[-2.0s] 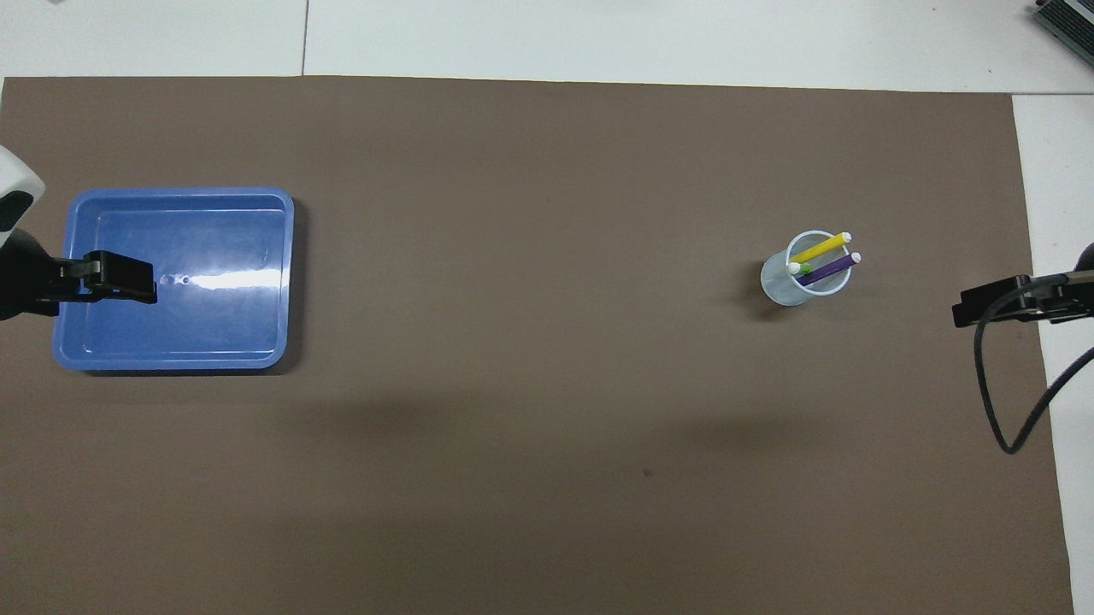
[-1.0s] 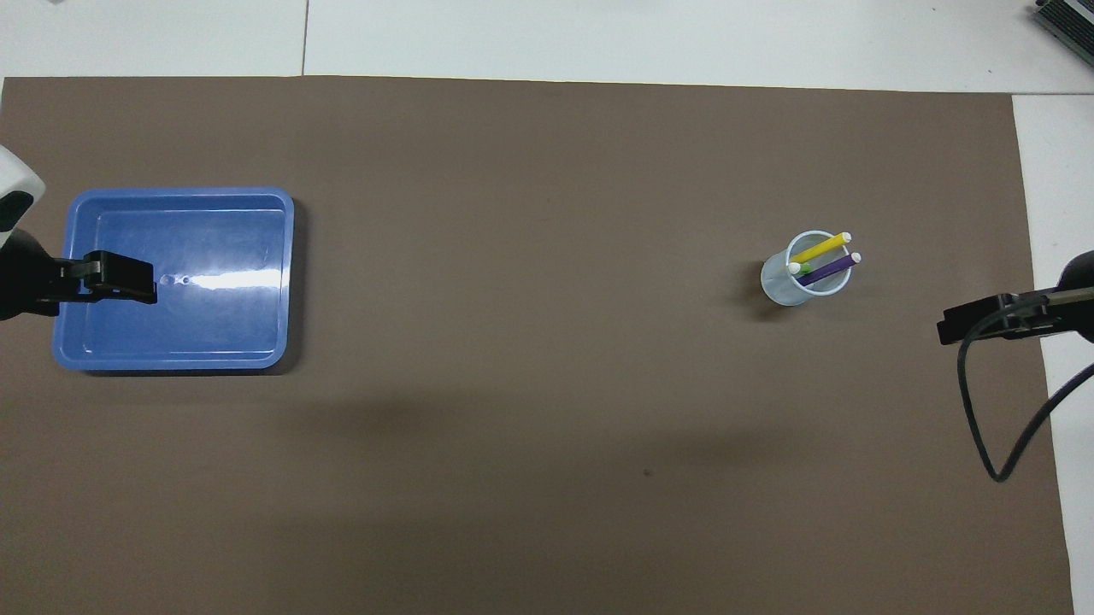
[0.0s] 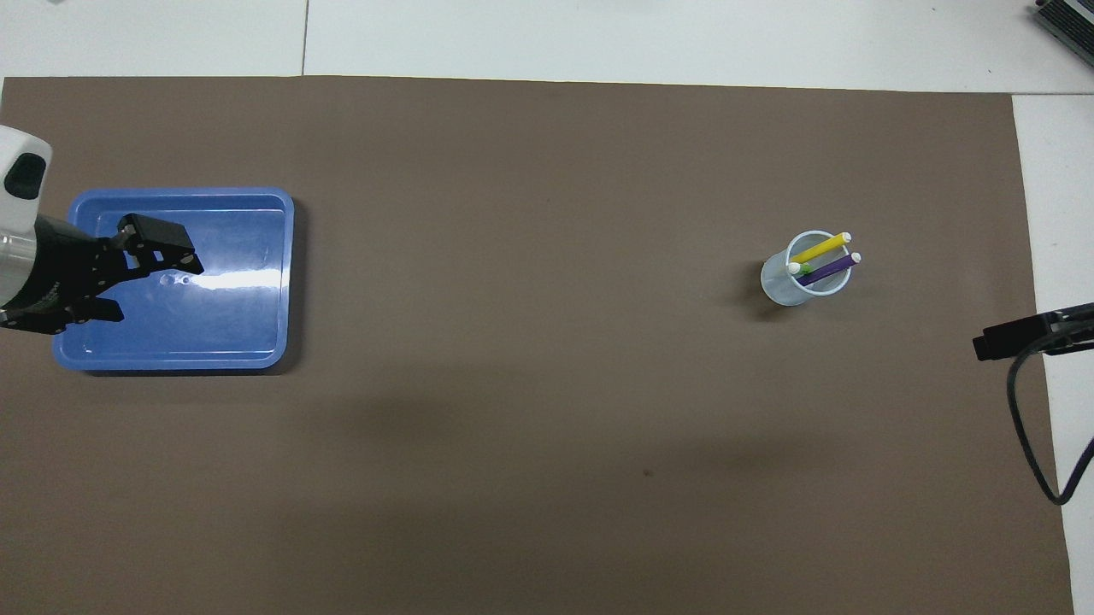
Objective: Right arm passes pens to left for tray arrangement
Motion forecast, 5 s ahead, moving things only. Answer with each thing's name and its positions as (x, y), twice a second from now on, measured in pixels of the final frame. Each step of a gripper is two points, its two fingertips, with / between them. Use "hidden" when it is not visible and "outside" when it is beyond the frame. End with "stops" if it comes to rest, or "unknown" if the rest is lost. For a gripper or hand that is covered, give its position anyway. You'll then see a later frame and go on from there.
robot's left gripper: (192, 263)/(117, 308) (237, 253)/(181, 322) (276, 241)/(251, 327) (364, 234)/(367, 325) (520, 256)/(526, 352) (522, 234)/(537, 321) (544, 239)/(558, 315) (540, 245)/(554, 315) (551, 262)/(562, 323) (551, 256)/(562, 316) (581, 253)/(589, 316)
robot's right gripper: (1074, 336)/(984, 349) (1048, 337)/(959, 341) (1029, 317)/(943, 322) (948, 259)/(869, 273) (839, 233)/(769, 254) (816, 244)/(763, 261) (818, 255)/(773, 270) (817, 258)/(779, 272) (812, 260)/(782, 270) (808, 261)/(787, 269) (809, 258)/(795, 263)

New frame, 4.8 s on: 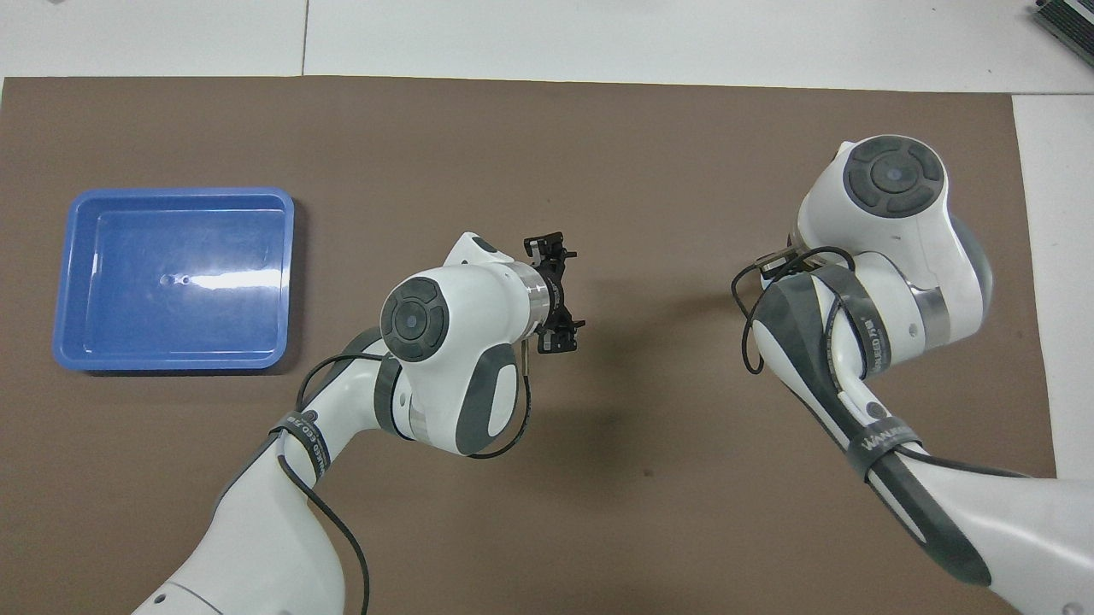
green pen: hidden hidden hidden (820, 249) (741, 247) (682, 246) (658, 248) (654, 250) (652, 252) stops
robot's left gripper: (569, 253)/(578, 316) (589, 251)/(596, 316) (603, 247)/(611, 313) (612, 243)/(620, 314) (615, 240)/(624, 314) (620, 233)/(636, 309) (617, 218)/(646, 291) (639, 220)/(669, 290) (646, 230)/(668, 282) (651, 238)/(663, 271) (649, 241)/(654, 255)
robot's right gripper: (807, 261)/(793, 266) (822, 253)/(808, 258) (860, 248)/(845, 251) (861, 236)/(845, 237) (771, 235)/(758, 229) (699, 238)/(687, 229) (684, 241)/(672, 232) (684, 242)/(672, 233) stops

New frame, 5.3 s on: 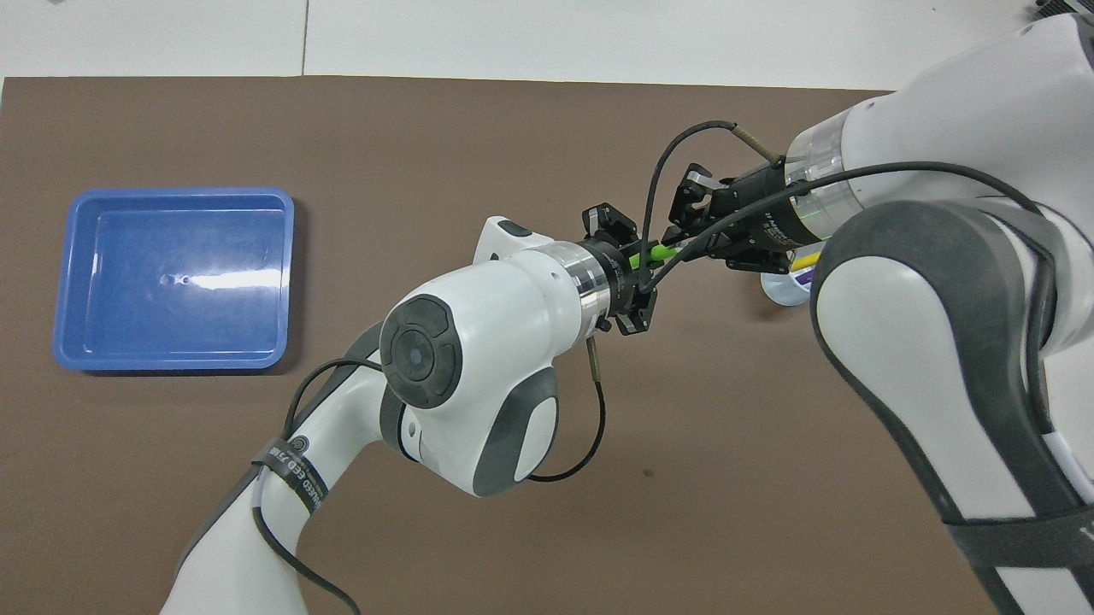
green pen: (648, 258) (654, 263) (628, 290) (511, 298) (302, 276) (181, 264) (91, 261) (98, 257) (102, 262) stops
robot's left gripper: (651, 242)/(656, 257) (655, 247)/(660, 262) (631, 277)/(631, 292) (519, 286)/(512, 299) (315, 272)/(303, 280) (184, 262)/(170, 266) (98, 261)/(83, 262) (102, 255)/(89, 255) (109, 259)/(94, 260) (120, 257)/(84, 259) (125, 237)/(74, 239)
robot's right gripper: (686, 251)/(668, 237) (771, 249)/(708, 204) (902, 227)/(830, 214) (961, 236)/(882, 237) (987, 246)/(902, 250) stops

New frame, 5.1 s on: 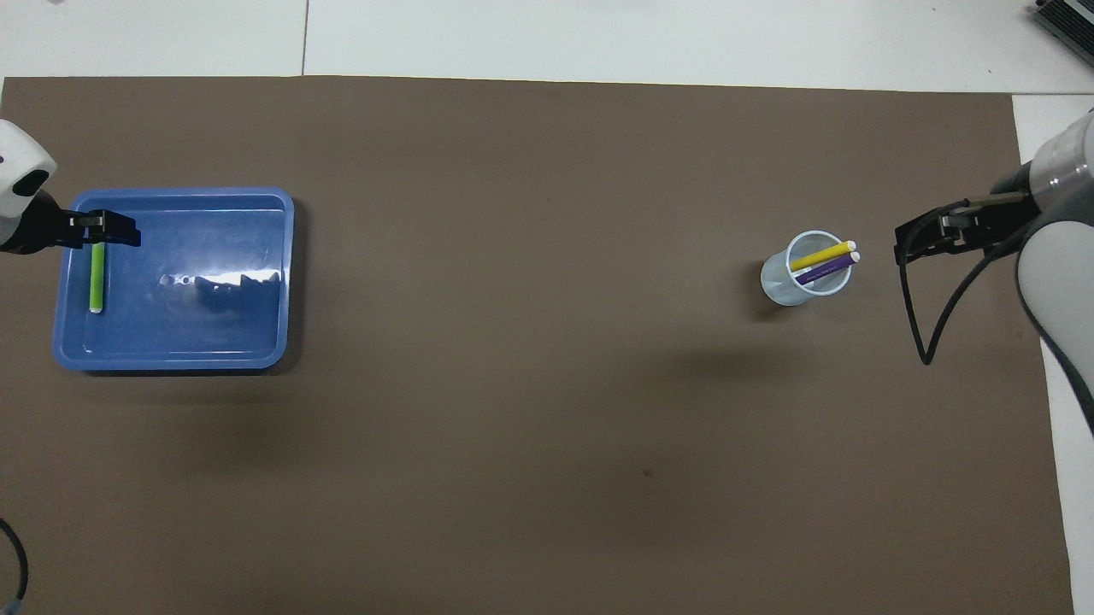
robot's left gripper: (130, 235)/(74, 238) (103, 276)/(28, 281) (101, 303)/(13, 312) (120, 326)/(28, 332) (178, 293)/(97, 301) (185, 292)/(105, 302) (190, 293)/(110, 302) stops
robot's right gripper: (986, 251)/(902, 255) (989, 252)/(905, 255) (1001, 245)/(922, 252) (922, 222)/(857, 227) (878, 220)/(820, 226) (861, 227)/(815, 232) (856, 234)/(814, 238) (848, 236)/(816, 239) (841, 239)/(821, 241) (847, 246)/(822, 248) (844, 266)/(819, 269)

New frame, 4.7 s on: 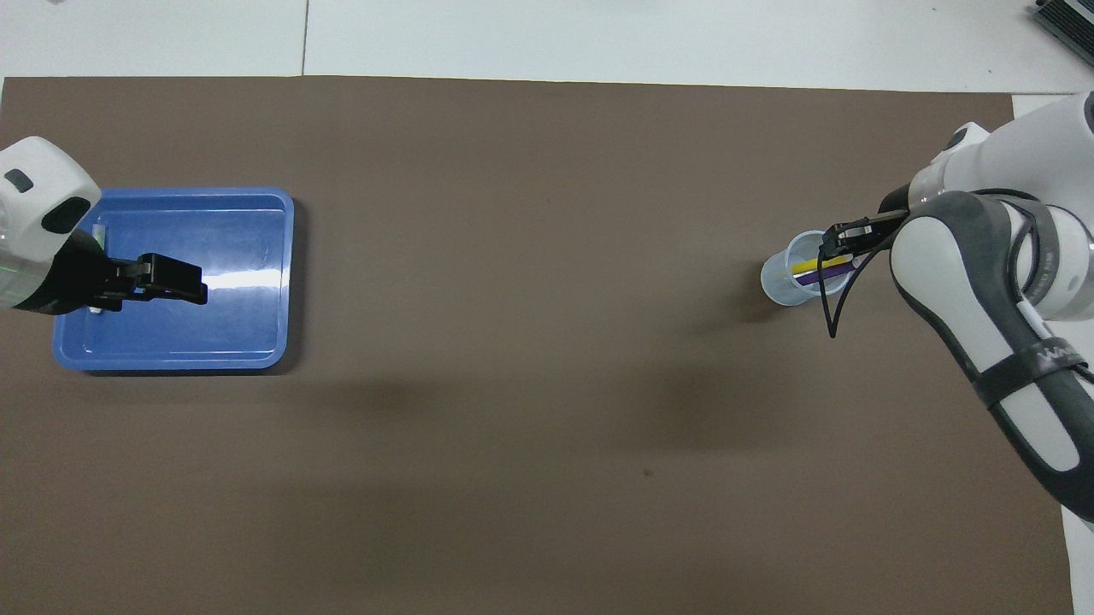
yellow pen: (820, 263) (819, 269) (819, 269) (821, 265) (831, 260) (857, 249) (743, 228) (612, 190) (496, 204) (497, 195) (497, 195)
robot's left gripper: (198, 292)/(117, 300) (195, 292)/(115, 300) (195, 292)/(115, 300) (195, 292)/(115, 300) (197, 292)/(117, 300) (196, 282)/(116, 308) (239, 276)/(165, 319) (341, 247)/(299, 321) (411, 195)/(413, 282) (450, 188)/(465, 262) (475, 172)/(499, 234)
robot's right gripper: (850, 250)/(824, 253) (844, 268)/(819, 271) (840, 269)/(823, 271) (838, 269)/(826, 270) (854, 261)/(842, 262) (895, 253)/(882, 254) (776, 237)/(764, 233) (636, 206)/(626, 195) (505, 223)/(496, 211) (514, 217)/(506, 205) (514, 218)/(506, 205)

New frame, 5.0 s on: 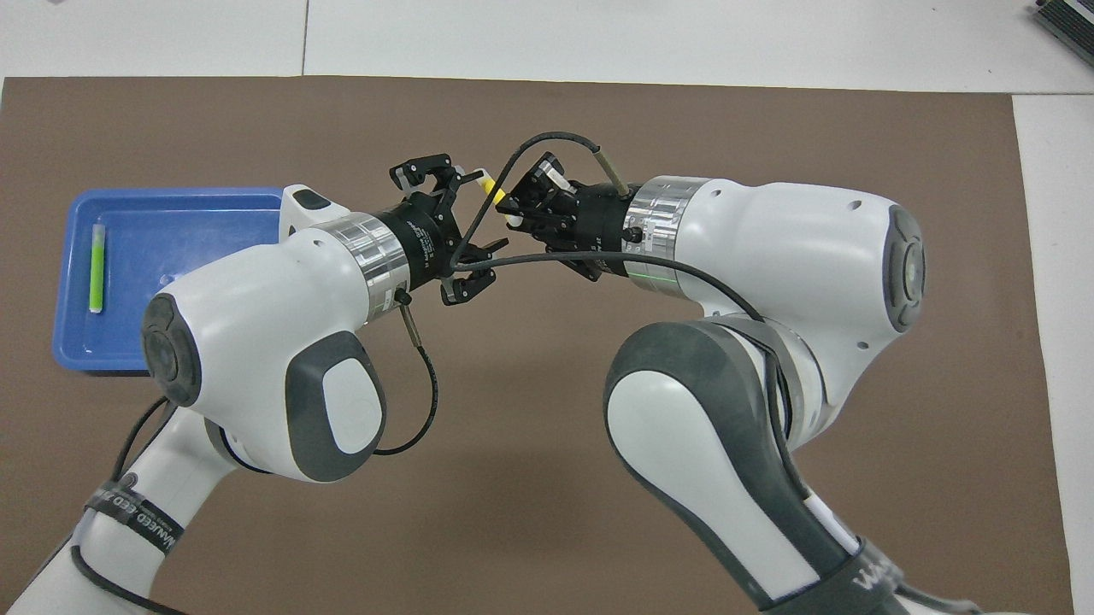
yellow pen: (497, 195) (497, 195) (499, 200) (499, 202) (498, 205) (497, 209) (495, 212) (463, 227) (384, 241) (284, 273) (194, 284)
robot's left gripper: (475, 173)/(499, 235) (494, 170)/(516, 220) (504, 181)/(515, 208) (504, 184)/(515, 213) (494, 185)/(503, 215) (496, 190)/(501, 211) (495, 192)/(499, 211) (484, 215)/(483, 230) (386, 231)/(381, 245) (281, 265)/(270, 274) (212, 277)/(198, 280)
robot's right gripper: (514, 218)/(506, 205) (514, 218)/(506, 205) (515, 222)/(507, 209) (515, 223)/(507, 211) (515, 225)/(506, 213) (518, 223)/(509, 211) (518, 224)/(509, 211) (552, 234)/(516, 177) (702, 227)/(645, 184) (853, 238)/(789, 233) (895, 235)/(839, 241)

